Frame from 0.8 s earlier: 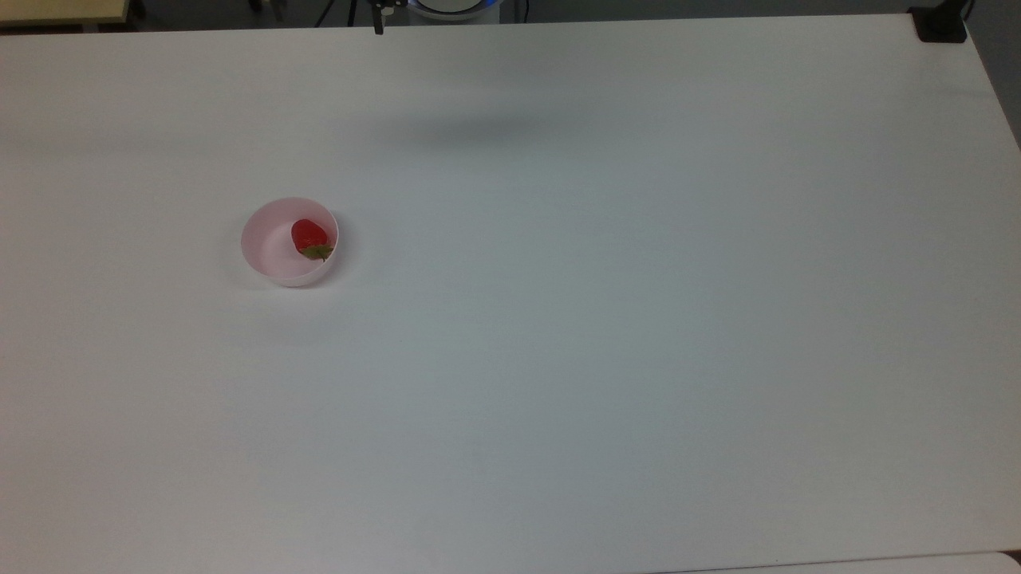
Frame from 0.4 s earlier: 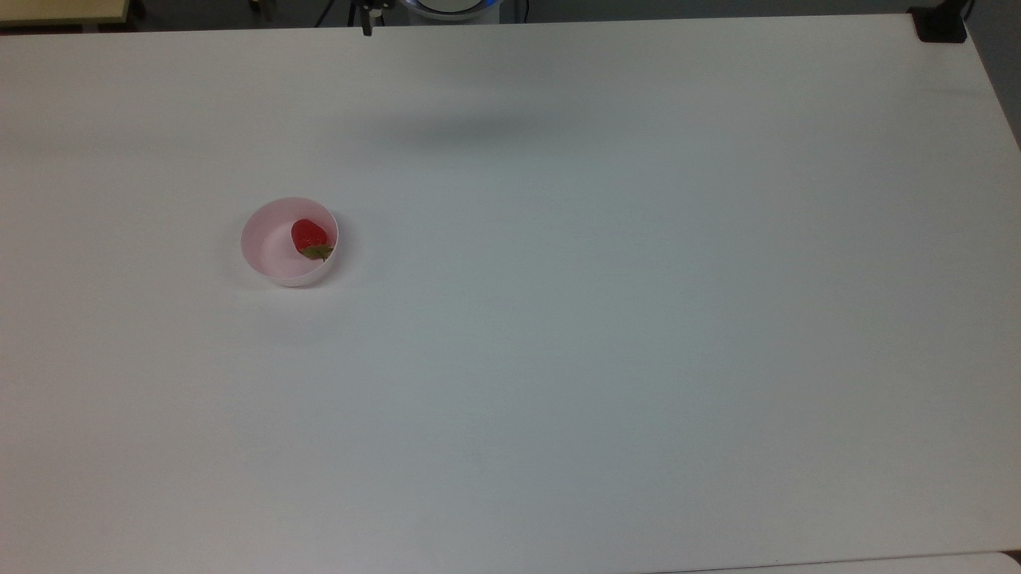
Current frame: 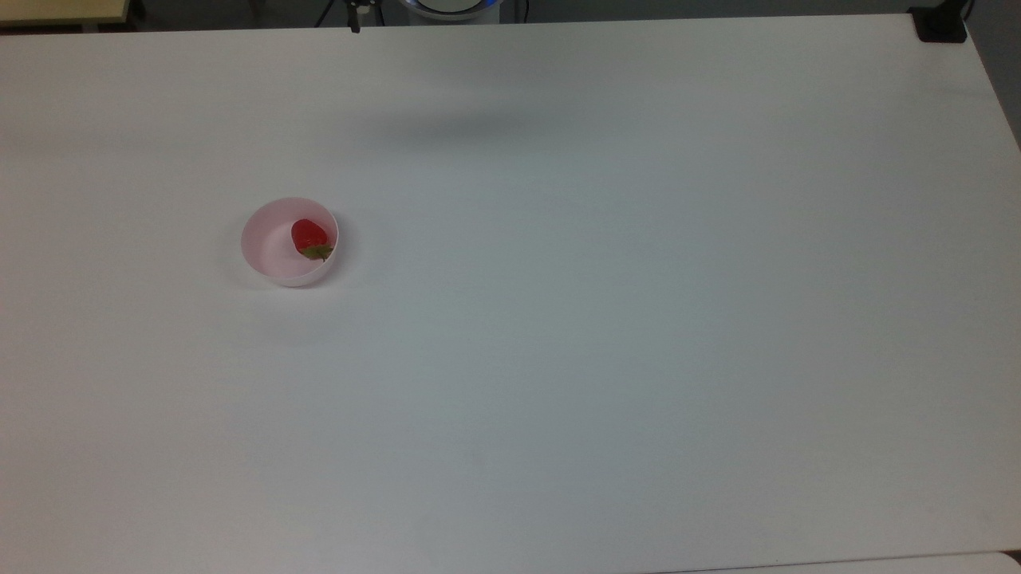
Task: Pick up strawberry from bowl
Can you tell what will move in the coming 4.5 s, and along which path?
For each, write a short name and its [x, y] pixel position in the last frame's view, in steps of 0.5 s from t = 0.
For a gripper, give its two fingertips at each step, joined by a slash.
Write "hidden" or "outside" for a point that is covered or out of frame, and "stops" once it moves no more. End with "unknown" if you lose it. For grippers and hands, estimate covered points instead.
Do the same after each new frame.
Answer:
red strawberry: [311, 239] [311, 239] [311, 239] [313, 239] [314, 239] [316, 241] [294, 236] [358, 219] [475, 239] [480, 260]
gripper: [264, 17]/[351, 29] [230, 39]/[317, 50] [224, 137]/[298, 137] [254, 205]/[313, 200] [277, 239]/[326, 237] [289, 250]/[333, 248] [283, 246]/[315, 246] [348, 225]/[381, 225] [460, 244]/[492, 245] [436, 230]/[491, 234]

